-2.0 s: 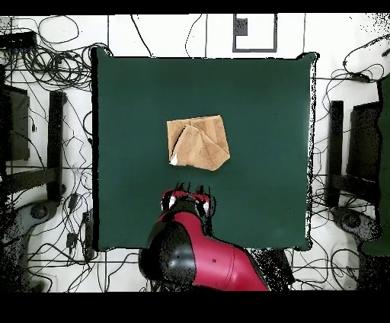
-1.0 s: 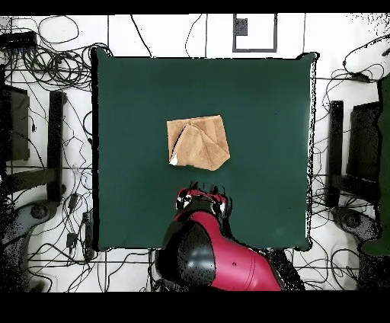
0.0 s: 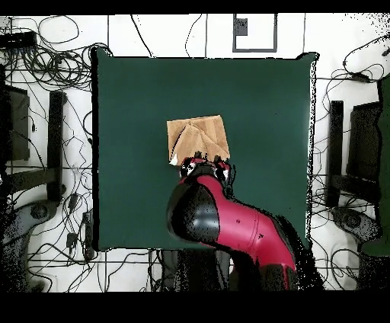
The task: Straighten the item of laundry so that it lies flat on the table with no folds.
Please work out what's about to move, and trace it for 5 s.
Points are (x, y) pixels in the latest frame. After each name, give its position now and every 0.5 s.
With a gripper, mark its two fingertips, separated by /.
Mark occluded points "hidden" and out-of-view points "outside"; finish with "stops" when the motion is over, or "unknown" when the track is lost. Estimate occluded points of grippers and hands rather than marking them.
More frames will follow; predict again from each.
gripper: (205, 152)/(219, 155) (204, 138)/(218, 141) (207, 127)/(220, 129) (210, 114)/(223, 117) (209, 109)/(223, 112) (205, 115)/(218, 118) (197, 117)/(210, 119) (193, 118)/(205, 120) (193, 117)/(206, 119) (191, 117)/(204, 119) (189, 114)/(201, 116)

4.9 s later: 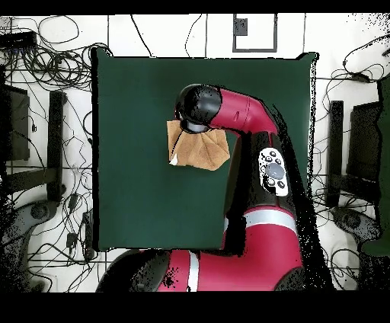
gripper: (188, 114)/(201, 116) (189, 114)/(201, 116) (191, 115)/(203, 117) (191, 115)/(203, 117) (188, 118)/(200, 120) (182, 119)/(193, 120) (180, 119)/(192, 120) (180, 120)/(192, 121) (181, 125)/(192, 126) stops

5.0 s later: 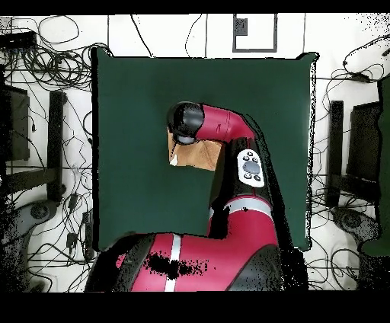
gripper: (182, 127)/(193, 128) (187, 128)/(194, 128) (199, 130)/(199, 130) (204, 131)/(207, 131) (203, 131)/(214, 133) (202, 131)/(213, 132) (201, 131)/(212, 132) (199, 131)/(211, 133) (196, 134)/(207, 136) (193, 141)/(204, 142) (192, 143)/(204, 144)

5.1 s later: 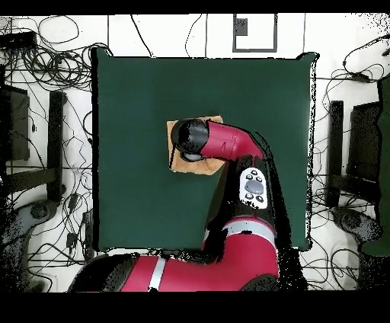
tan towel: (198, 146) (198, 146) (198, 146) (198, 146) (198, 146) (197, 147) (197, 149) (195, 153) stops
gripper: (192, 143)/(204, 144) (191, 143)/(203, 145) (190, 144)/(202, 145) (189, 145)/(201, 146) (189, 145)/(200, 147) (187, 149)/(199, 151) (180, 157)/(192, 158) (176, 167)/(188, 168) (178, 173)/(189, 175) (178, 176)/(189, 177) (177, 171)/(189, 172)

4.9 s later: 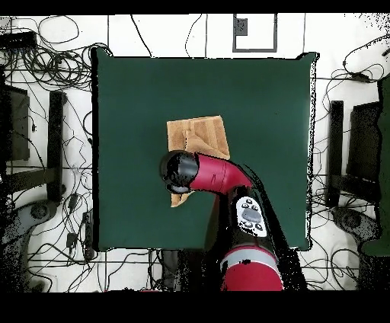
gripper: (177, 169)/(189, 170) (183, 150)/(194, 151) (188, 143)/(199, 144) (192, 143)/(204, 144) (192, 136)/(204, 137) (189, 132)/(201, 133) (193, 135)/(205, 136) (197, 143)/(208, 144) stops

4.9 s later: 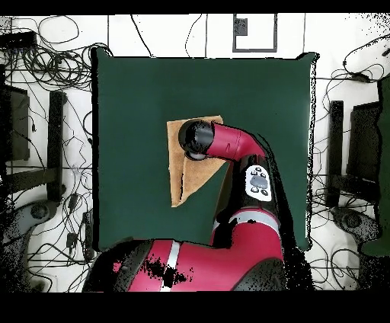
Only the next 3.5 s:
gripper: (196, 141)/(207, 143) (196, 141)/(207, 143) (196, 141)/(207, 143) (195, 141)/(207, 142) (195, 141)/(207, 142) (194, 140)/(206, 142) (197, 141)/(197, 141) (196, 141)/(196, 141)

